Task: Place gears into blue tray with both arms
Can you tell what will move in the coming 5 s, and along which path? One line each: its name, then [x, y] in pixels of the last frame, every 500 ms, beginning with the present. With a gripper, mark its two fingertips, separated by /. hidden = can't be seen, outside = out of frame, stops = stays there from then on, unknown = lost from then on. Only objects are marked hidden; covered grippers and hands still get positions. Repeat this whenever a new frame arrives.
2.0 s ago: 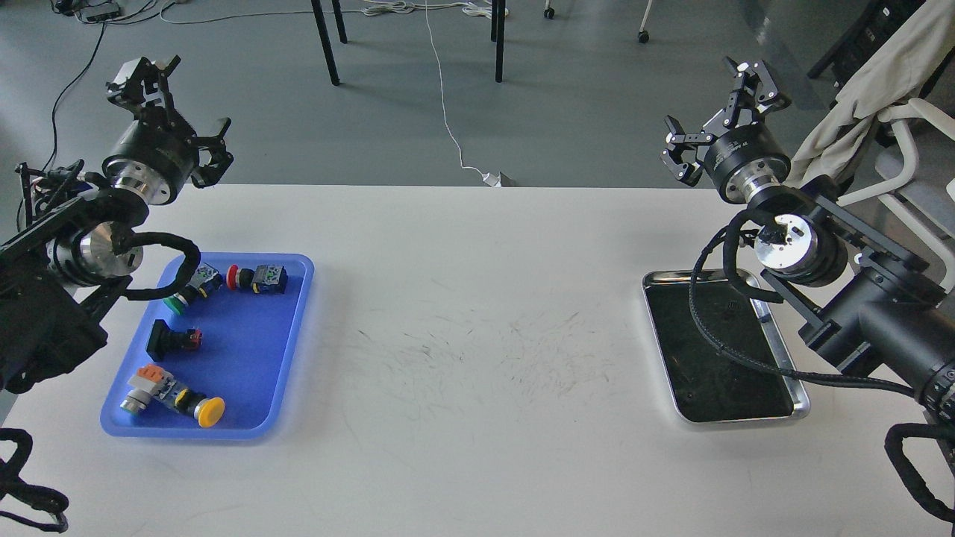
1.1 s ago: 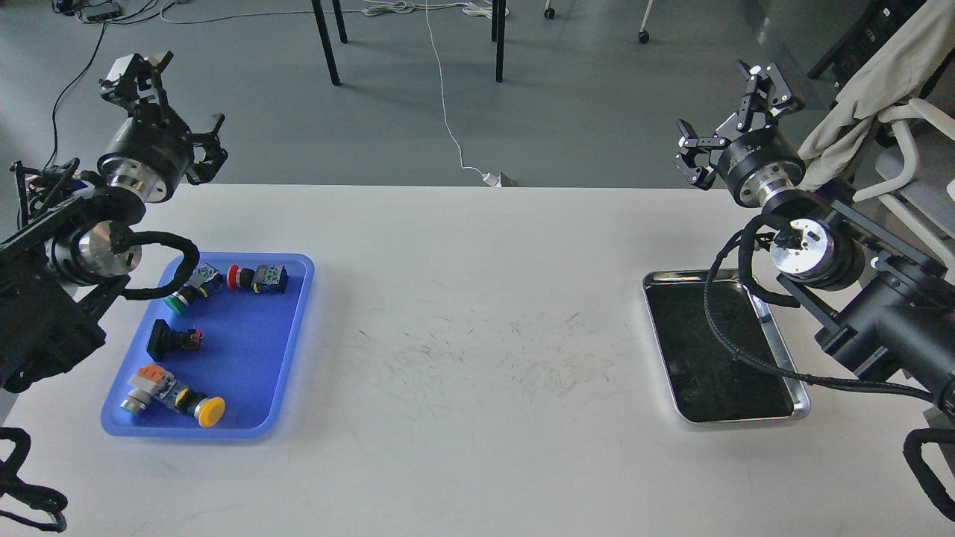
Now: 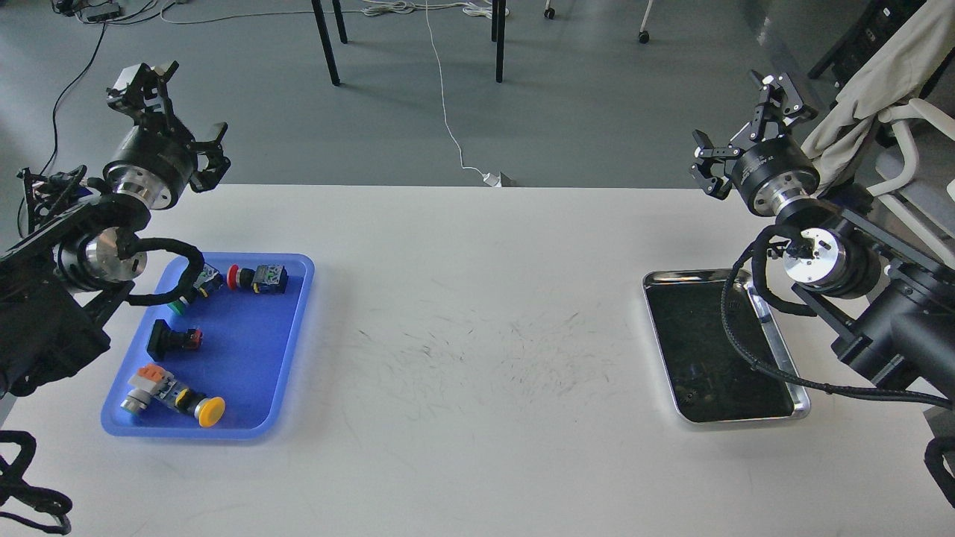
robot's left gripper: [169, 70]/[218, 124] [168, 69]/[216, 124] [166, 72]/[215, 126] [167, 76]/[216, 129] [164, 73]/[213, 127] [165, 74]/[214, 128] [165, 77]/[214, 130] [142, 70]/[195, 124] [136, 73]/[189, 128] stops
robot's right gripper: [754, 75]/[702, 129] [772, 86]/[733, 147] [762, 96]/[748, 159] [731, 122]/[744, 174] [727, 177]/[770, 195] [736, 254]/[784, 229] [770, 307]/[807, 264] [737, 324]/[766, 277] [760, 312]/[788, 267] [724, 321]/[746, 284] [748, 324]/[768, 294]

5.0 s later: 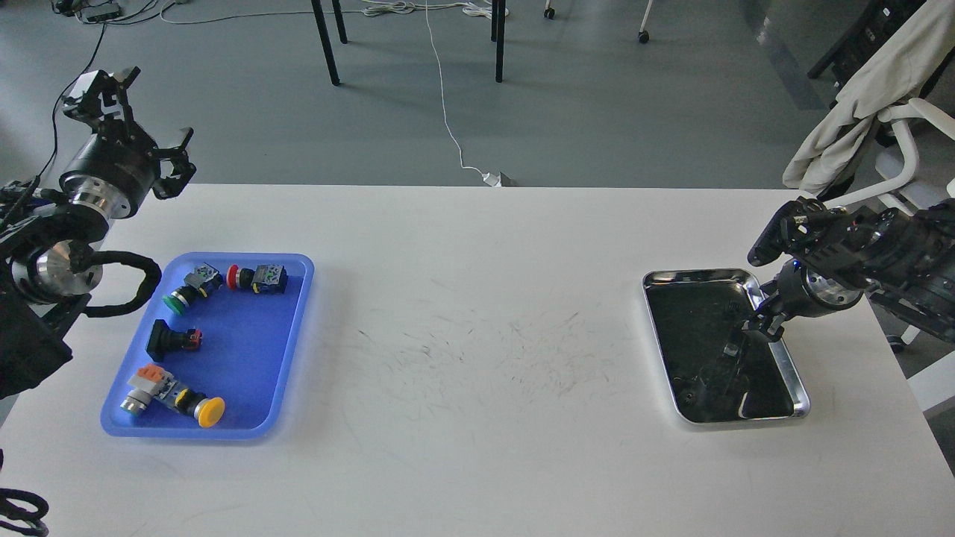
small black gear: [731, 321] [731, 321] [731, 321] [731, 321] [730, 316] [729, 302] [704, 276] [623, 218] [480, 186] [429, 230] [434, 261]
robot's left gripper: [130, 75]/[183, 129] [124, 72]/[178, 127] [122, 73]/[176, 128] [113, 71]/[168, 126] [114, 74]/[168, 129] [111, 76]/[165, 131] [113, 79]/[166, 134] [102, 78]/[157, 133] [72, 69]/[129, 126] [38, 61]/[98, 120] outside/[61, 108]
robot's right gripper: [745, 325]/[766, 295] [715, 318]/[734, 287] [722, 319]/[744, 290] [724, 317]/[737, 299] [733, 315]/[742, 302] [739, 304]/[740, 303] [724, 279]/[724, 278] [632, 219]/[632, 218] [478, 181]/[478, 180] [417, 221]/[418, 221] [411, 262]/[412, 262]

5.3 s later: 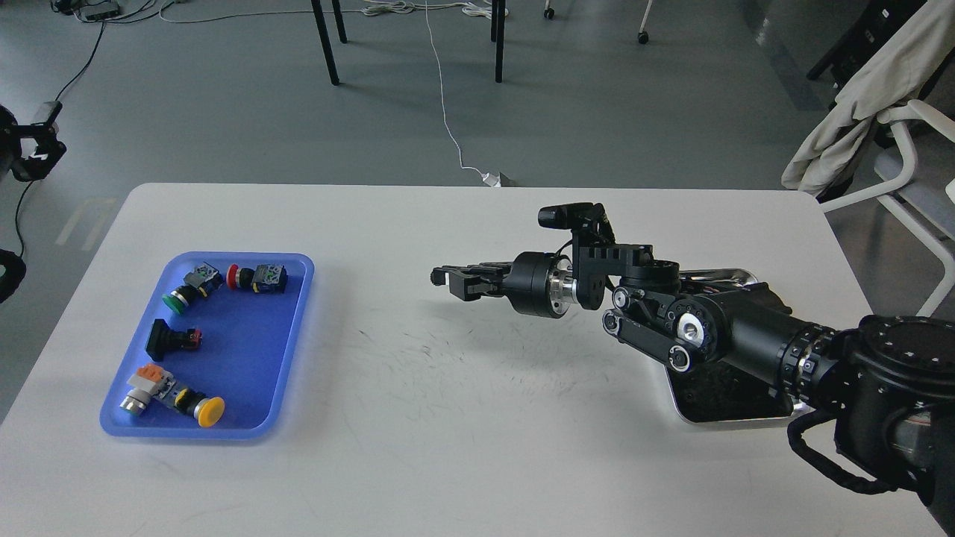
small black gear: [437, 277] [438, 313] [439, 330] [441, 360] [452, 368] [466, 366] stops
robot's left gripper: outside/[47, 103] outside/[32, 99] outside/[24, 96] outside/[24, 96] outside/[26, 100] outside/[14, 94] [59, 37]/[95, 103] [149, 83]/[150, 135] [246, 159]/[223, 185] [304, 265]/[272, 267] [366, 331]/[333, 305]
robot's right gripper: [438, 278]/[439, 278] [436, 316]/[437, 315] [440, 335]/[443, 333] [435, 336]/[450, 327] [428, 268]/[455, 259] [450, 123]/[476, 146] [617, 37]/[615, 86] [707, 50]/[692, 104] [786, 78]/[757, 134] [792, 111]/[750, 167] [779, 110]/[733, 165]

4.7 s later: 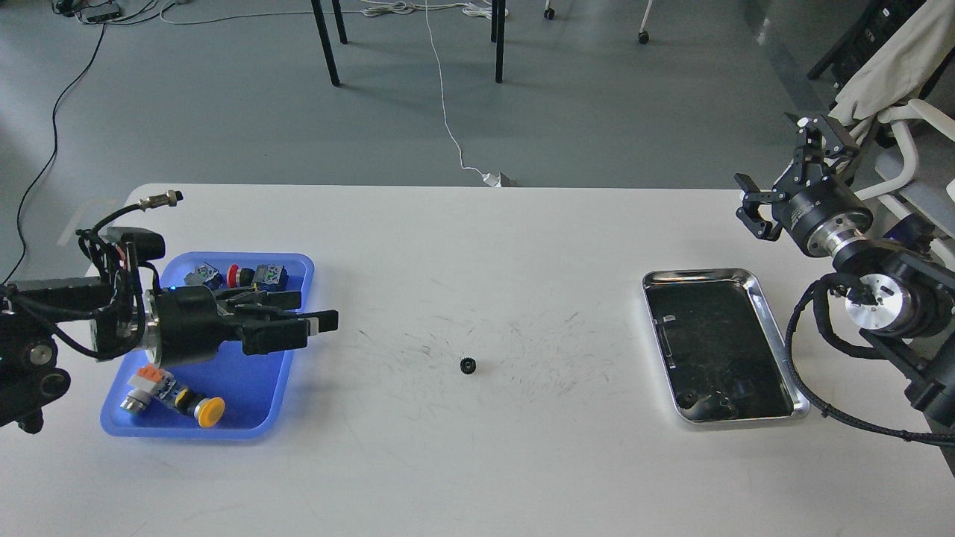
robot's left gripper: [331, 314]/[297, 300] [394, 355]/[365, 318] [432, 373]/[405, 327] [459, 375]/[434, 325] [479, 373]/[452, 326] [505, 374]/[481, 329] [504, 368]/[480, 326] [498, 378]/[477, 337] [485, 386]/[468, 351] [482, 382]/[466, 352] [477, 377]/[464, 354]
robot's right gripper: [786, 115]/[742, 170] [780, 97]/[733, 153] [774, 77]/[727, 136] [775, 38]/[724, 103] [802, 25]/[747, 90] [803, 43]/[750, 105] [812, 100]/[757, 154] [819, 118]/[762, 168] stops

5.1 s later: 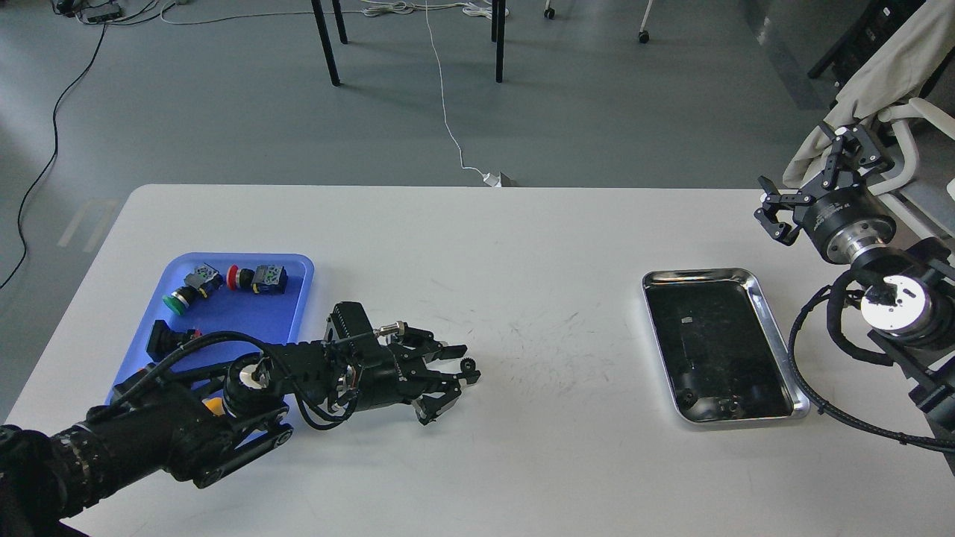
small black gear: [469, 365] [468, 365] [455, 358] [373, 309] [272, 263] [261, 282] [249, 301] [245, 312] [245, 324] stops
robot's left gripper: [478, 377]/[466, 356] [473, 369]/[468, 360] [464, 363]/[461, 358] [396, 312]/[394, 307] [268, 264]/[264, 259] [251, 306]/[247, 301] [248, 308]/[243, 303] [250, 313]/[239, 300] [247, 314]/[231, 298] [238, 279]/[207, 261] [209, 194]/[163, 190]
robot's right gripper: [822, 124]/[766, 174] [822, 129]/[766, 178] [820, 132]/[765, 182] [818, 135]/[763, 184] [818, 133]/[763, 183] [823, 131]/[768, 181] [830, 130]/[775, 181] [829, 131]/[774, 181] [830, 130]/[775, 181] [831, 135]/[781, 188] [809, 169]/[780, 229]

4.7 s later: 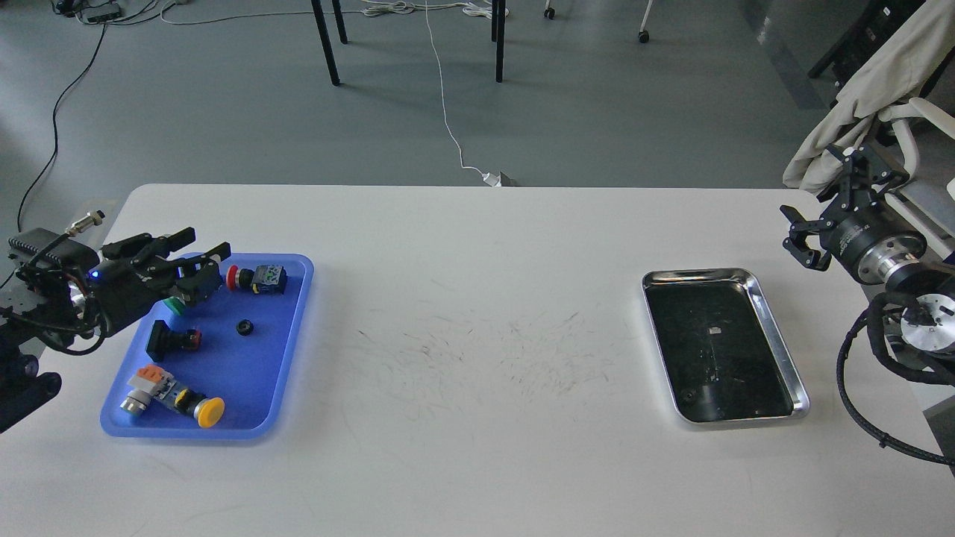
robot's left gripper: [226, 241]/[185, 227] [188, 168]/[142, 175] [130, 83]/[112, 125] [160, 104]/[155, 151] [155, 83]/[187, 141] [170, 88]/[214, 146] [171, 107]/[218, 161] [159, 101]/[210, 155] [151, 96]/[203, 149] stops
robot's right gripper: [829, 148]/[786, 205] [791, 194]/[777, 254] [782, 224]/[797, 276] [766, 227]/[793, 267] [745, 251]/[777, 284] [739, 296]/[786, 287] [713, 351]/[750, 315] [703, 394]/[731, 352] [702, 398]/[725, 356] [680, 400]/[700, 358] [691, 405]/[711, 362]

